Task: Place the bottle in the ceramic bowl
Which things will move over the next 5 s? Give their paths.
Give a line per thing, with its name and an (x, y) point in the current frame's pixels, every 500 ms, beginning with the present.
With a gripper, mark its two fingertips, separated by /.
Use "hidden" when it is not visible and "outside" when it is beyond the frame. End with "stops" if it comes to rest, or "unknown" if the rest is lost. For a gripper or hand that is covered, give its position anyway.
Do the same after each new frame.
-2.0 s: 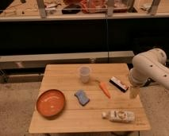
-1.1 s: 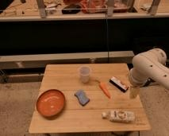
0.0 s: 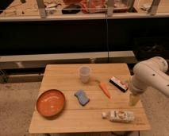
robot's right gripper: (131, 106)/(125, 86) (129, 115)/(123, 94) (128, 121)/(122, 99) (128, 126)/(120, 104) (126, 129)/(118, 106) (124, 130)/(116, 108) (122, 130)/(114, 109) (122, 131)/(114, 110) (122, 131)/(115, 111) (122, 130)/(115, 112) (120, 128)/(115, 115)

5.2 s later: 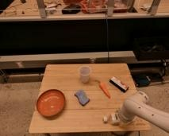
clear plastic bottle with white cap: (120, 118) (121, 118) (121, 119) (121, 118) (122, 115) (123, 111) (123, 107) (118, 103) (111, 101) (104, 100) (96, 100)
robot's right gripper: (119, 126)/(116, 117) (118, 123)/(118, 121) (119, 122)/(118, 121) (119, 121)/(119, 120) (120, 120)/(119, 118) (120, 116)/(120, 115) (120, 111)/(119, 110) (116, 107)/(115, 105) (109, 104)/(109, 103) (102, 103)/(102, 102) (94, 102)/(94, 101)

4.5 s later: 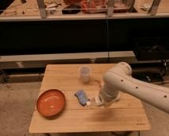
clear plastic bottle with white cap: (104, 100) (96, 100) (87, 99) (80, 99) (74, 98) (68, 97) (63, 96) (60, 97) (58, 98) (56, 98) (55, 99)
robot's right gripper: (102, 103)/(102, 102) (94, 102)/(94, 101) (85, 102)/(85, 101) (78, 101)/(78, 100) (74, 101)/(74, 100) (68, 101)/(67, 99) (63, 100)/(63, 99) (60, 100)/(60, 99) (58, 101)/(57, 100) (56, 101)/(55, 100) (55, 101)/(54, 101)

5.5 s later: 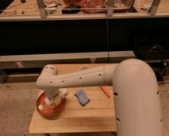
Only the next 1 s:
robot's right gripper: (54, 102)/(53, 101) (54, 103)/(51, 100) (56, 105)/(49, 98)

